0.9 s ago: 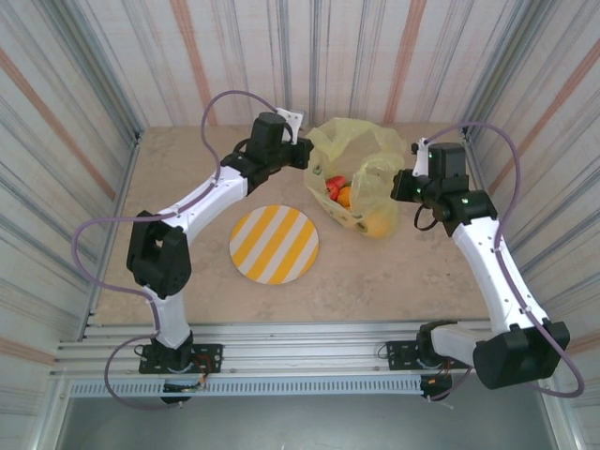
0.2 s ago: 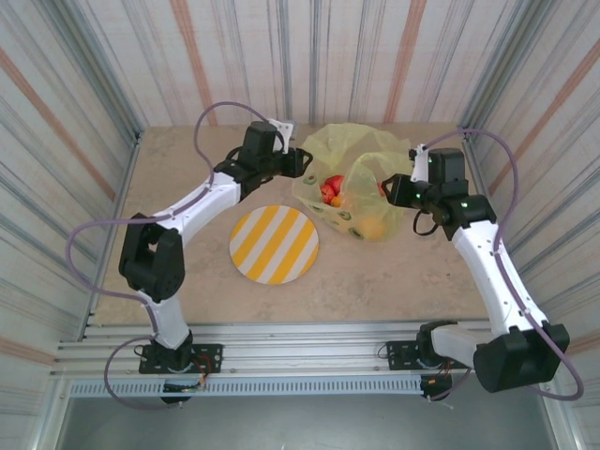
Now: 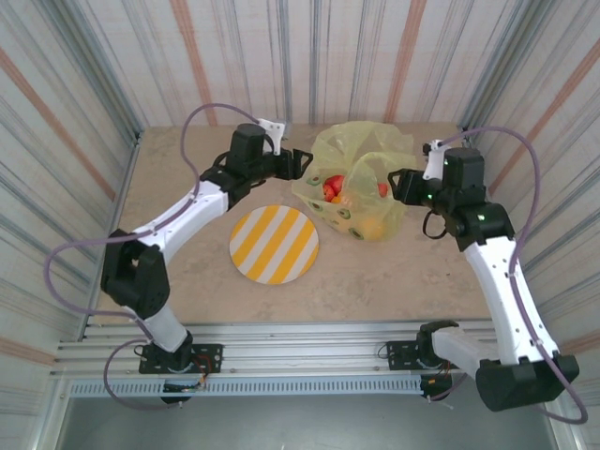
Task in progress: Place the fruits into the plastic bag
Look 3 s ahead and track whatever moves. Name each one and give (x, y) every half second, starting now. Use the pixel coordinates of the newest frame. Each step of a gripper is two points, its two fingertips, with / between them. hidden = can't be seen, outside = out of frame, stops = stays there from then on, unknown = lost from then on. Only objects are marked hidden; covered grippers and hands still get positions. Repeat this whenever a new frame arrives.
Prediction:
robot's left gripper: (290, 154)/(311, 157) (246, 171)/(278, 175) (171, 206)/(205, 199) (177, 211)/(209, 209) (185, 211)/(216, 211) stops
robot's right gripper: (390, 177)/(412, 179) (431, 167)/(468, 177) (431, 202)/(462, 215) (411, 207)/(442, 214) (401, 211)/(432, 216) (401, 206)/(431, 210) (401, 206)/(431, 210)

